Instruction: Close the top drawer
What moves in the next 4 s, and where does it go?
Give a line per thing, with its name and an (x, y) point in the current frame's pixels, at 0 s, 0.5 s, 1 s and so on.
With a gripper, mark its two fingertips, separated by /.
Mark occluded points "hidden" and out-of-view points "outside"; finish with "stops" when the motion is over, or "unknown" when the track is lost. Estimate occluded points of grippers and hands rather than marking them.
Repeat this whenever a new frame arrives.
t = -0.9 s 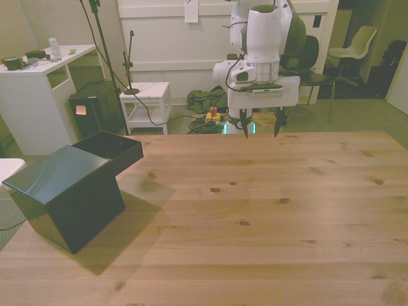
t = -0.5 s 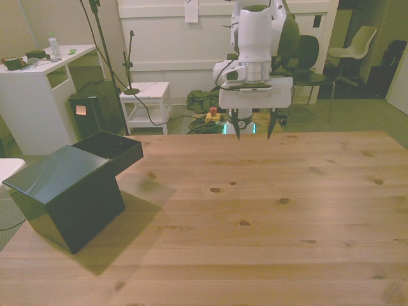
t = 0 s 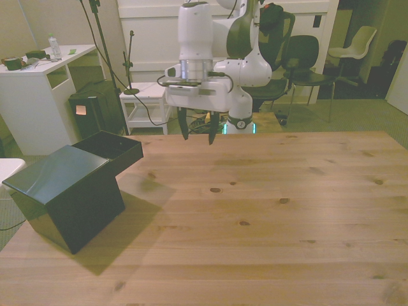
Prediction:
black top drawer: (102, 156) (102, 156) (102, 156) (102, 156) (101, 156) (100, 156) (97, 158) (88, 163) (78, 170)
gripper: (186, 137)/(208, 142) (149, 134)/(166, 141) (138, 135)/(155, 143) (141, 136)/(153, 142) (140, 136)/(147, 139) (133, 138)/(133, 138) (125, 140)/(125, 140) (116, 145)/(116, 145) (106, 150)/(106, 150)

